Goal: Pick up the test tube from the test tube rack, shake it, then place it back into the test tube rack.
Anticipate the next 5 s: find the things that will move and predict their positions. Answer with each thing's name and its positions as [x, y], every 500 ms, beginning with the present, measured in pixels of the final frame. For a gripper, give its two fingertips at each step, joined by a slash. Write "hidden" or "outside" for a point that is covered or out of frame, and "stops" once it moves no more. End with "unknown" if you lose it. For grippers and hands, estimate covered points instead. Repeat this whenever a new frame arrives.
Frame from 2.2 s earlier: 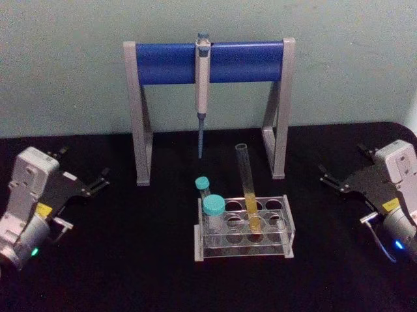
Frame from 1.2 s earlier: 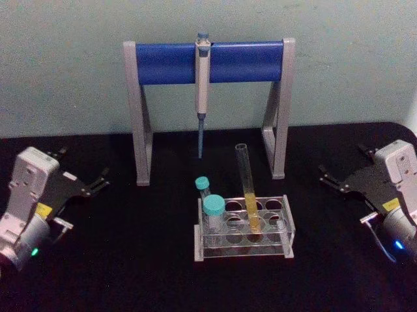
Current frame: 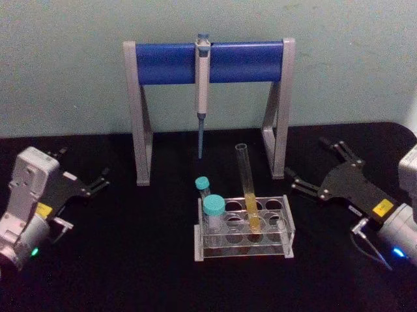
robot's right gripper: [290, 168]/[323, 139] [264, 174]/[293, 146] [249, 174]/[275, 147] [237, 175]/[263, 149] [233, 174]/[258, 147] [232, 175]/[257, 149] [233, 175]/[258, 149] [236, 171]/[254, 152] [243, 164]/[249, 158] stops

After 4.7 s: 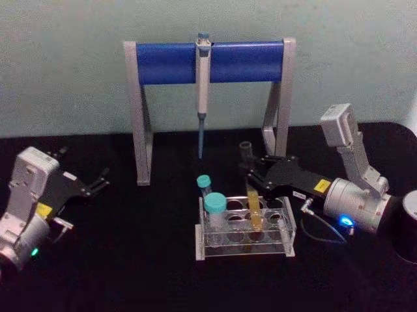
glass test tube with yellow liquid: [251, 187] [250, 181] [267, 140] [267, 129] [259, 139] [270, 155] [291, 144] [273, 134] [256, 137] [267, 159] [293, 137]
robot's right gripper: [243, 164]/[249, 158] [244, 157]/[250, 151] [263, 119]/[269, 113] [269, 106]/[276, 101] [256, 115]/[262, 108] [266, 140]/[272, 132] [294, 119]/[301, 112] [278, 101]/[285, 96] [253, 112]/[259, 105] [267, 135]/[271, 127] [289, 113]/[296, 106]

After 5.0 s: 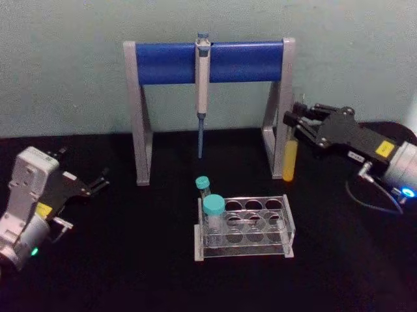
glass test tube with yellow liquid: [293, 137] [268, 129] [258, 154] [292, 163] [291, 139] [267, 138] [257, 149] [257, 155] [256, 162] [255, 164] [255, 171]
robot's right gripper: [289, 113]/[296, 106] [267, 104]/[274, 98] [257, 128]/[262, 120] [289, 141]/[293, 133] [290, 115]/[296, 109] [264, 114]/[270, 108] [254, 125]/[260, 119] [254, 133]/[260, 126] [253, 139]/[258, 132] [251, 142]/[257, 135] [250, 150]/[256, 143]

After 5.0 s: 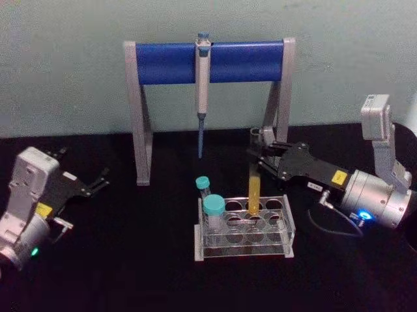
glass test tube with yellow liquid: [255, 171] [254, 179] [253, 184] [253, 189] [253, 190] [252, 190] [248, 189] stops
robot's right gripper: [250, 150]/[256, 143] [250, 157]/[255, 150] [248, 164]/[253, 157] [247, 168]/[252, 162] [247, 171]/[252, 164] [247, 171]/[252, 164] [243, 175]/[254, 160] [239, 181]/[259, 155] [243, 173]/[265, 145] [284, 129]/[322, 106] [293, 152]/[331, 137]

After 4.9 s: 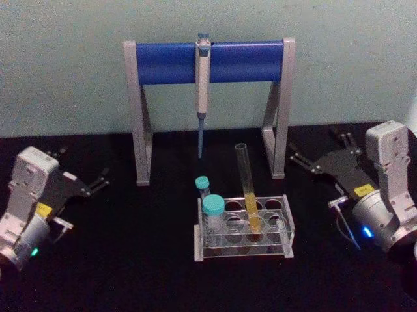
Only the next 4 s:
robot's right gripper: [294, 145]/[333, 129] [291, 165]/[327, 150] stops

